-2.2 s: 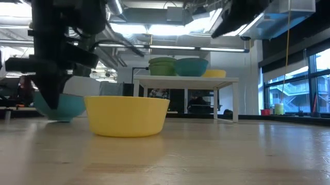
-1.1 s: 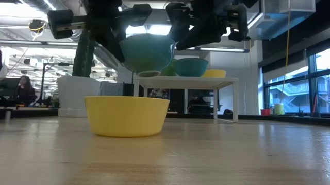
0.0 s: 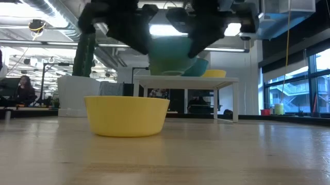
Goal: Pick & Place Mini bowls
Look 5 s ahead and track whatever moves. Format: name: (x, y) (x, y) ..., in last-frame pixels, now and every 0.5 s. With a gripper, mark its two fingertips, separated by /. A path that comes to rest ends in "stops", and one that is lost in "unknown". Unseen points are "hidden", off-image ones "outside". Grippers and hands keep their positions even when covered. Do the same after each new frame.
teal bowl: (171, 55) (189, 36) (192, 41) (191, 53) (191, 63) (191, 65) stops
teal bowl: hidden hidden hidden hidden hidden hidden hidden hidden hidden (80, 60) (123, 64)
robot's left gripper: (150, 52)/(144, 54) (145, 26)/(141, 26) (131, 42)/(132, 42) (125, 54)/(127, 54) (125, 52)/(127, 52) (60, 65)/(59, 61) outside outside outside (88, 55)/(88, 54) (122, 65)/(123, 64)
robot's right gripper: (186, 58)/(185, 58) (195, 35)/(194, 35) (195, 40)/(194, 40) (196, 55)/(195, 55) (194, 54)/(192, 54) (192, 15)/(191, 19) (194, 23)/(191, 27) (197, 15)/(192, 20) (200, 5)/(194, 11) (175, 39)/(170, 38) (159, 51)/(146, 40)

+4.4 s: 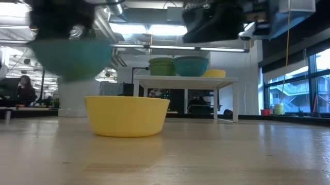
teal bowl: (72, 60) (115, 63) (149, 64) (172, 59) (185, 50) (190, 40) (191, 47) (191, 55) (191, 58) stops
robot's left gripper: (68, 64)/(68, 64) (116, 62)/(116, 62) (130, 69)/(131, 68) (139, 61)/(141, 59) (136, 31)/(140, 24) (125, 35)/(129, 29) (128, 50)/(132, 47) (128, 49)/(132, 46) (126, 50)/(130, 47) (124, 51)/(129, 48) (120, 46)/(125, 41)
robot's right gripper: (188, 38)/(181, 38) (159, 39)/(148, 29) (165, 74)/(156, 67) (183, 75)/(182, 74) (197, 29)/(196, 29) (192, 38)/(191, 38) (190, 53)/(190, 53) (195, 45)/(193, 44) (227, 27)/(223, 36) outside/(300, 51) outside

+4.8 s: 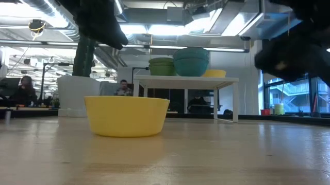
yellow bowl: hidden hidden (285, 7) (226, 20) (213, 47) (213, 70) stops
robot's left gripper: (122, 48)/(127, 44) (119, 43)/(123, 37) (119, 42)/(123, 37) (120, 42)/(125, 37) (125, 43)/(130, 38) (122, 44)/(126, 39) (122, 44)/(126, 39) (122, 45)/(127, 40) (122, 45)/(126, 41) (120, 52)/(105, 49) (112, 81)/(88, 81)
robot's right gripper: outside outside outside (235, 13)/(235, 13) (221, 47)/(221, 47) (218, 67)/(219, 67) (219, 67)/(224, 69) (215, 60)/(216, 61) (218, 70)/(218, 70) (213, 34)/(213, 34) (212, 20)/(212, 21)

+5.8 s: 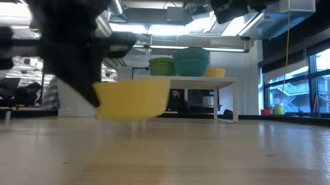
yellow bowl: (131, 100) (158, 81) (162, 76) (191, 66) (210, 28) (215, 33) (212, 58) (212, 65) (213, 67) (214, 69) (214, 70)
robot's left gripper: (99, 106)/(99, 106) (125, 85)/(124, 85) (124, 78)/(124, 78) (160, 64)/(155, 64) (162, 24)/(153, 21) (164, 23)/(165, 21) (158, 38)/(160, 37) (155, 41)/(157, 41) (155, 42)/(157, 41) (152, 39)/(155, 38) (145, 28)/(147, 22)
robot's right gripper: outside/(229, 6) (224, 45)/(204, 45) (207, 73)/(184, 70) (220, 58)/(219, 58) (227, 34)/(227, 34) (218, 25)/(218, 25) (209, 58)/(209, 58) (210, 63)/(210, 64) (210, 62)/(210, 62) (208, 43)/(208, 43) (206, 15)/(206, 16)

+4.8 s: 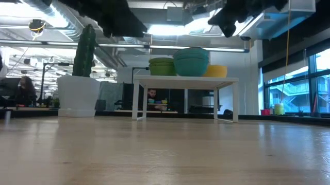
robot's left gripper: (144, 36)/(147, 32) (144, 13)/(145, 8) (119, 4)/(119, 0) (112, 15)/(112, 11) (105, 23)/(105, 20) (100, 17)/(100, 15) (100, 18)/(99, 17) (95, 18)/(95, 18) (87, 26)/(87, 26) (85, 29)/(85, 29) (86, 32)/(86, 32)
robot's right gripper: (208, 24)/(208, 24) outside outside outside (275, 4)/(274, 5) (267, 15)/(266, 15) (267, 23)/(266, 23) (266, 23)/(266, 23) (269, 37)/(268, 37) (267, 34)/(266, 35) (266, 37)/(266, 38)

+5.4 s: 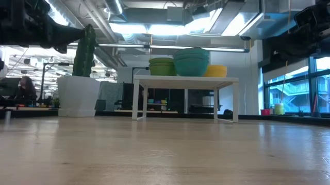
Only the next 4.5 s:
robot's left gripper: (85, 33)/(85, 33) (85, 41)/(85, 41) stops

